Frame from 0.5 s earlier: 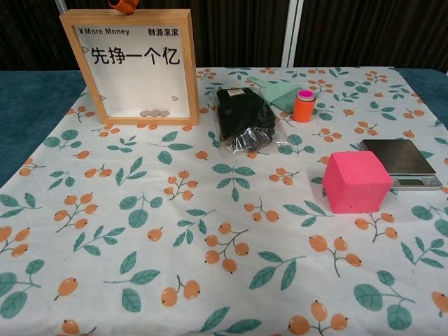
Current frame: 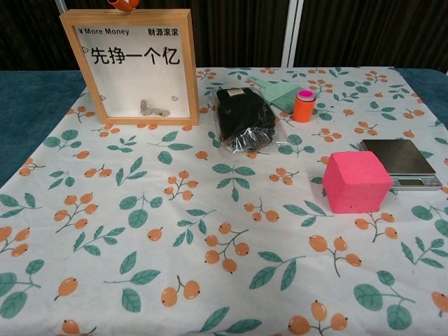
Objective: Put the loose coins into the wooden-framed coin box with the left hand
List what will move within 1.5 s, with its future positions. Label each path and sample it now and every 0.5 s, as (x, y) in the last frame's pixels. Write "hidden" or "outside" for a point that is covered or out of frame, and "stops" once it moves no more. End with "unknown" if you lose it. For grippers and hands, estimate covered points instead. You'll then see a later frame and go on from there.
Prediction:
silver coin: (143, 105) (134, 113) stops

